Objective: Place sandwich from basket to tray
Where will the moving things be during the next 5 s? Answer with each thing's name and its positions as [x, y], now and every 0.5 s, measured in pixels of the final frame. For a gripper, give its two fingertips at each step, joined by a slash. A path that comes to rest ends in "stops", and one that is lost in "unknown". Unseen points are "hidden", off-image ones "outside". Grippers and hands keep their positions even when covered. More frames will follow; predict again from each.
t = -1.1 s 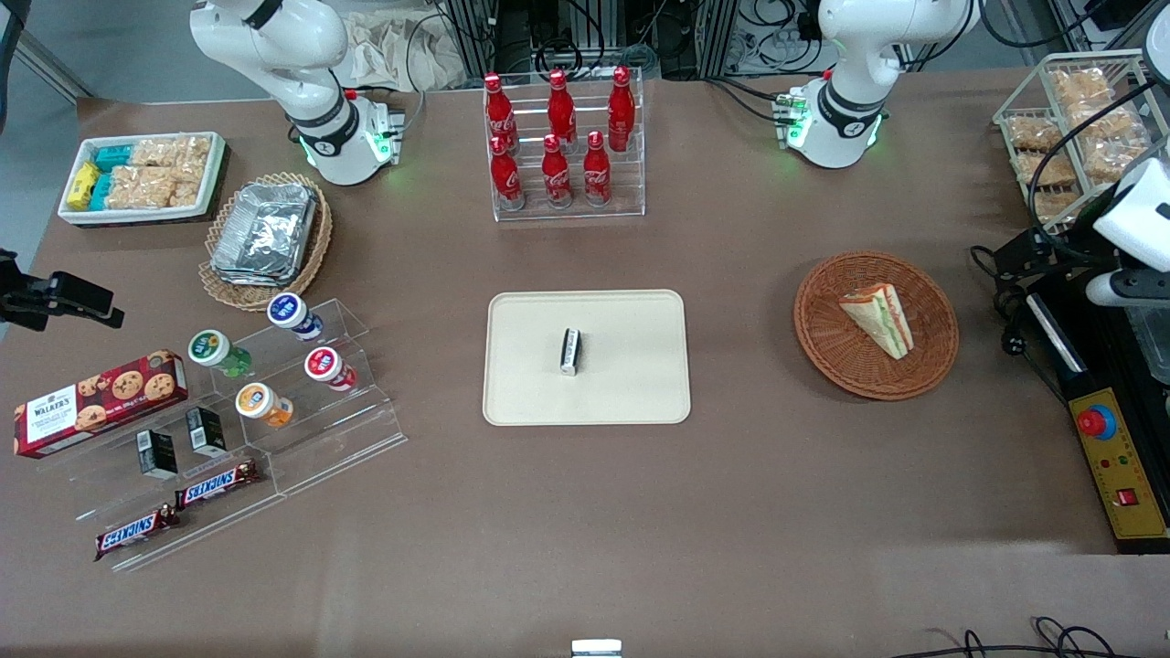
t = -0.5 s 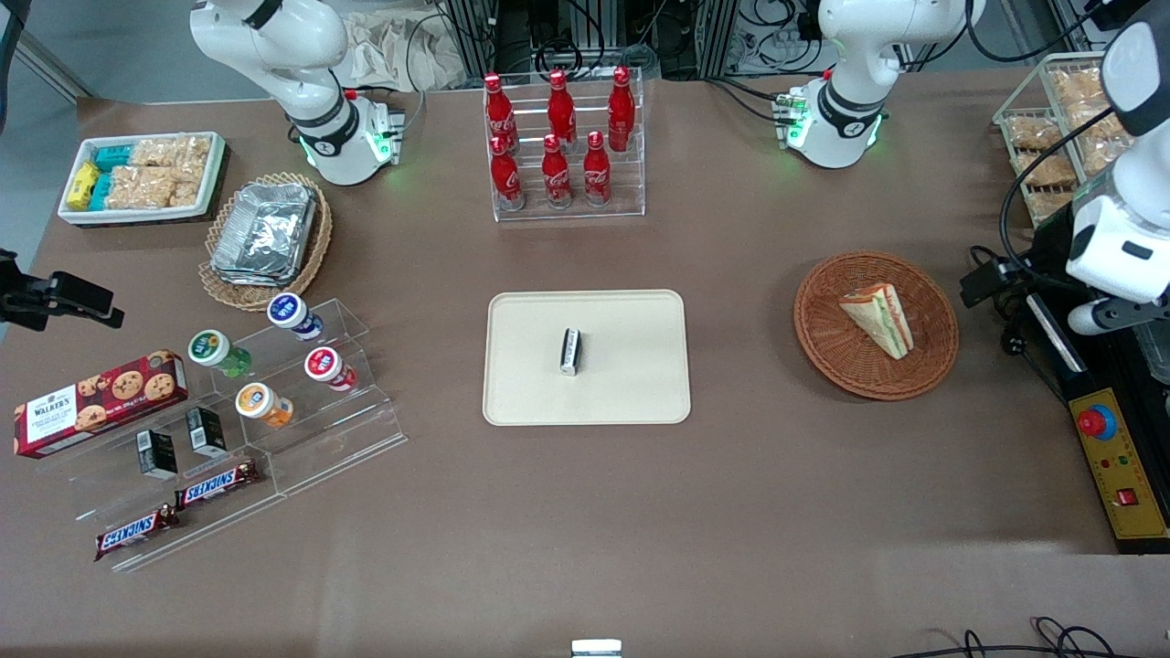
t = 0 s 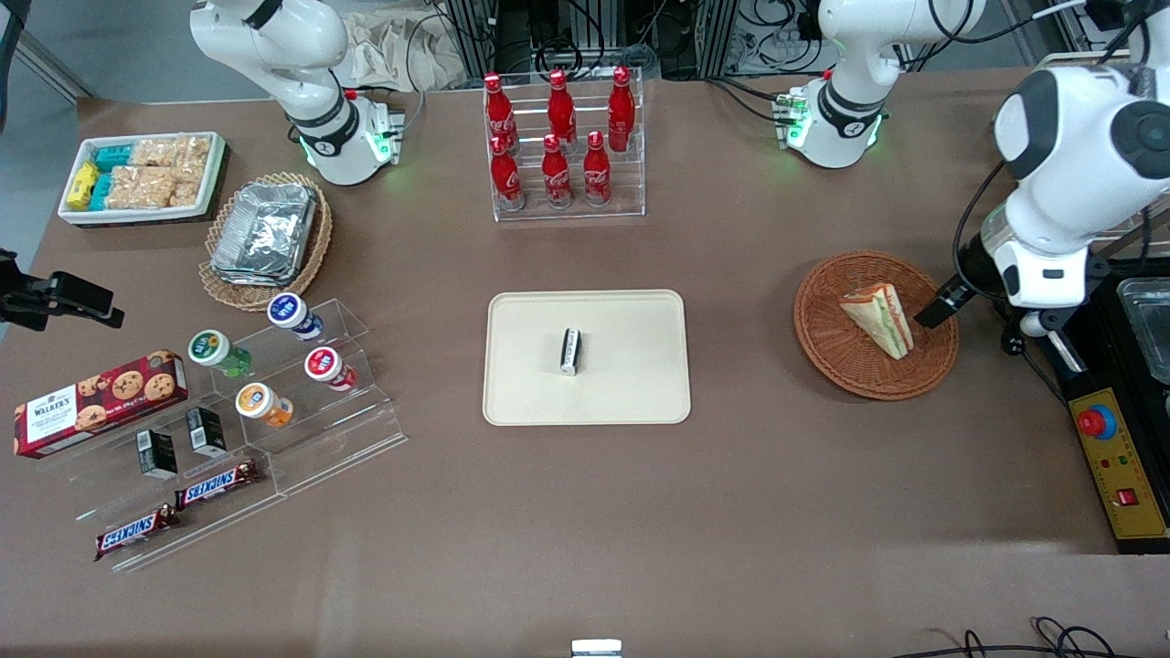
wrapped triangular sandwich: [879, 318] [879, 318] [879, 318] [879, 318] [891, 314] [923, 300] [956, 287] [980, 278] hidden hidden hidden
gripper: [924, 322]/[959, 284] [896, 322]/[925, 283] [881, 323]/[908, 286] [869, 326]/[895, 291] [873, 324]/[887, 304] [886, 323]/[892, 312] [931, 289]/[941, 283] [962, 260]/[976, 257] [807, 300]/[820, 298] [706, 343]/[718, 342] [663, 349]/[674, 348]

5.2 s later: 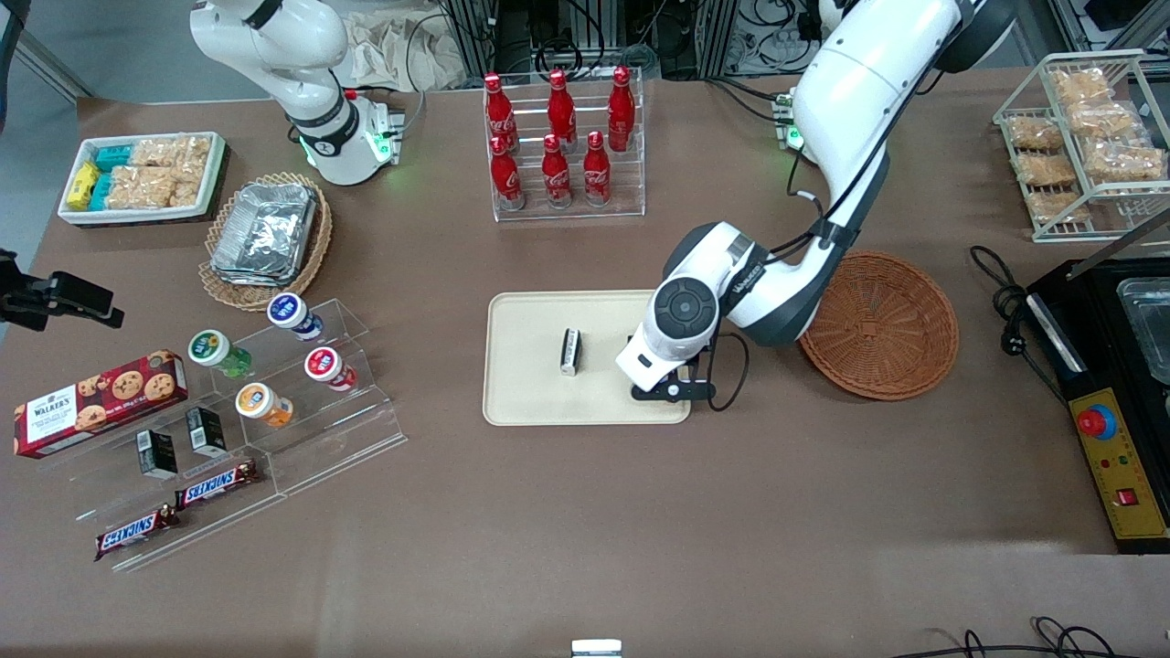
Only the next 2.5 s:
gripper: [661, 354]/[672, 353] [654, 360]/[675, 358] [638, 375]/[688, 369] [693, 402]/[747, 385] [796, 395]/[851, 367] [854, 326]/[916, 309]

